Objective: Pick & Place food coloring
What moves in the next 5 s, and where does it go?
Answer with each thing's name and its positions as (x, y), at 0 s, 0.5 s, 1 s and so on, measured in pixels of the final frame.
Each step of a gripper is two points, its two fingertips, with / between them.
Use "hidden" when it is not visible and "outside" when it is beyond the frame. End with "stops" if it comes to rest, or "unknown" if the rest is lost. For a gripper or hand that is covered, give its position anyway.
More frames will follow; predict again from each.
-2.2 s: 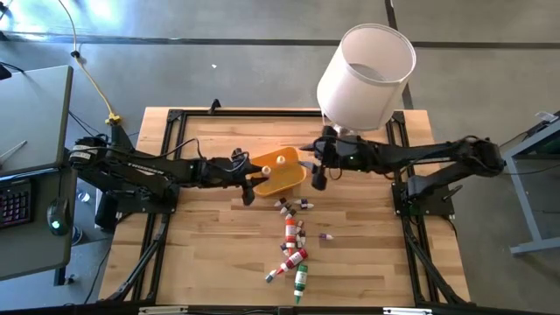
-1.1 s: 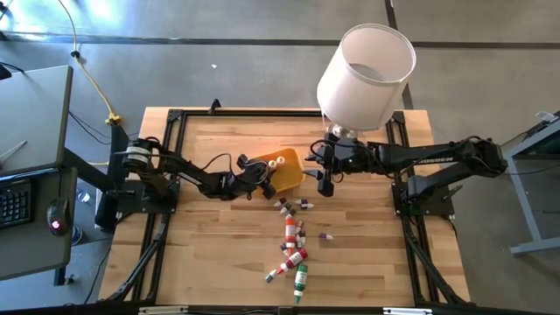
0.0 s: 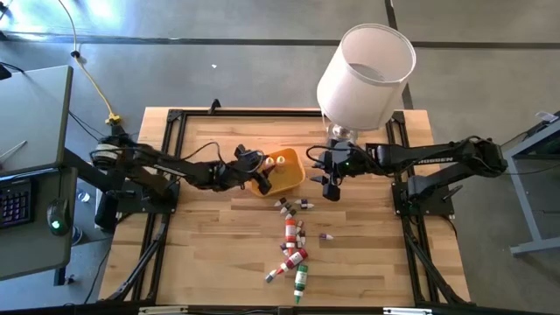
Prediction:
small red dropper bottle: (285, 250) (285, 250) (285, 250) (285, 250) (285, 250) (285, 250) (285, 250) (285, 250) (283, 251) (270, 258) (258, 265)
robot's left gripper: (269, 157)/(275, 166) (267, 181)/(269, 192) (264, 189)/(266, 200) (261, 190)/(263, 200) stops
robot's right gripper: (311, 179)/(312, 168) (305, 208)/(303, 197) (294, 256)/(290, 245) (285, 252)/(282, 242) (285, 252)/(282, 241) (283, 249)/(280, 236) (288, 259)/(285, 247) (296, 244)/(290, 233) (294, 235)/(286, 228) (295, 234)/(286, 228) (289, 235)/(282, 228)

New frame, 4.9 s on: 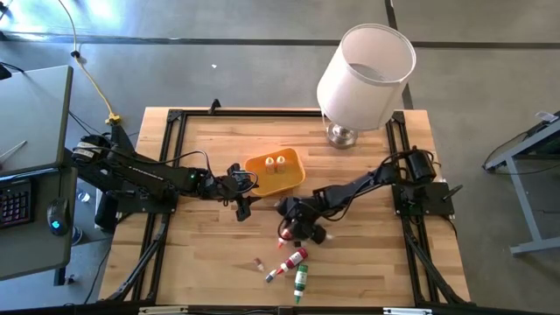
red food coloring bottle: (288, 232) (287, 233) (286, 233) (285, 231) (286, 231) (287, 229) (288, 226) (288, 225) (289, 214) (294, 192) (298, 179)
robot's left gripper: (259, 187)/(262, 198) (259, 187)/(262, 198) (259, 188)/(262, 198) (259, 188)/(262, 198) (259, 188)/(262, 198) (259, 188)/(262, 198) (259, 189)/(262, 199) (259, 189)/(261, 199) (259, 187)/(262, 198) (261, 184)/(265, 195) (271, 177)/(274, 189)
robot's right gripper: (292, 234)/(284, 227) (286, 238)/(279, 231) (285, 239)/(278, 233) (284, 238)/(277, 231) (286, 239)/(279, 231) (282, 245)/(275, 236) (280, 239)/(274, 230) (282, 239)/(278, 233) (271, 231)/(267, 225) (278, 201)/(276, 194) (298, 177)/(298, 169)

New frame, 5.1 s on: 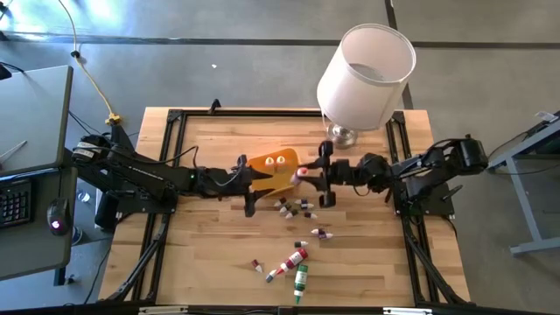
red food coloring bottle: (298, 176) (291, 171) (289, 162) stops
dark pink food coloring bottle: (293, 261) (293, 261) (293, 261) (293, 261) (293, 261) (293, 261) (293, 261) (293, 261) (293, 261) (292, 261) (288, 249)
robot's right gripper: (299, 177)/(299, 169) (287, 172)/(288, 165) (284, 159)/(286, 153) (287, 155)/(288, 151) (286, 162)/(287, 156) (293, 241)/(290, 233) (293, 264)/(290, 256) (282, 268)/(278, 260) (287, 269)/(282, 257) (291, 271)/(284, 259) (290, 266)/(285, 258)

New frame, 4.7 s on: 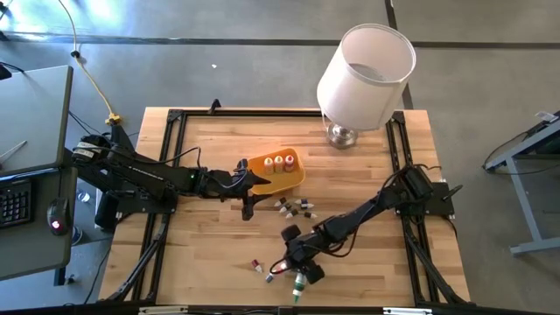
dark pink food coloring bottle: (291, 262) (287, 241) (282, 220) (292, 186) (280, 177) (272, 177) (273, 179) stops
robot's left gripper: (271, 183)/(272, 195) (271, 183)/(272, 195) (269, 176)/(272, 188) (272, 177)/(275, 189) (275, 170)/(277, 183) (269, 168)/(271, 181) (268, 175)/(270, 187) stops
robot's right gripper: (292, 269)/(285, 257) (289, 264)/(285, 258) (279, 223)/(277, 215) (296, 185)/(296, 177) (277, 183)/(277, 174) (271, 182)/(271, 174) (271, 179)/(272, 172) (271, 182)/(273, 174) stops

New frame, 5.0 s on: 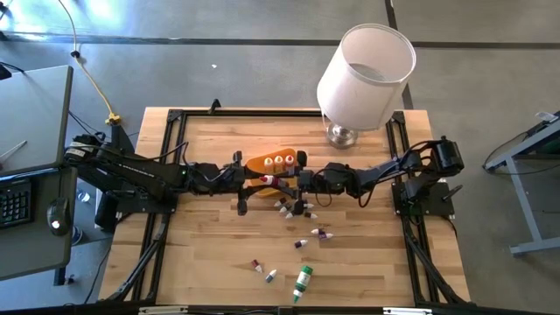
dark pink food coloring bottle: (274, 181) (273, 179) (273, 179) (273, 182) (273, 184) (272, 184) (272, 184) (266, 178) (260, 171) (256, 168) (256, 168)
robot's left gripper: (269, 178)/(270, 186) (267, 180)/(268, 183) (268, 181)/(268, 186) (268, 174)/(270, 187) (273, 177)/(275, 190) (273, 173)/(276, 186) (274, 174)/(276, 185) (274, 175)/(275, 181) (260, 164)/(263, 169) stops

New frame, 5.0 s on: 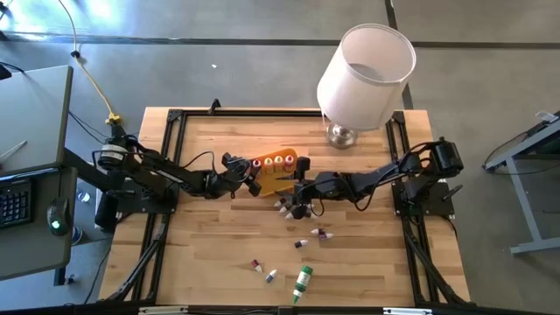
robot's right gripper: (275, 190)/(276, 179) (275, 192)/(275, 181) (275, 197)/(275, 185) (281, 243)/(274, 232) (297, 296)/(288, 286) (301, 300)/(293, 291) (303, 292)/(294, 283) (304, 278)/(296, 270) (301, 261)/(295, 253) (290, 269)/(283, 259) (293, 268)/(285, 258)

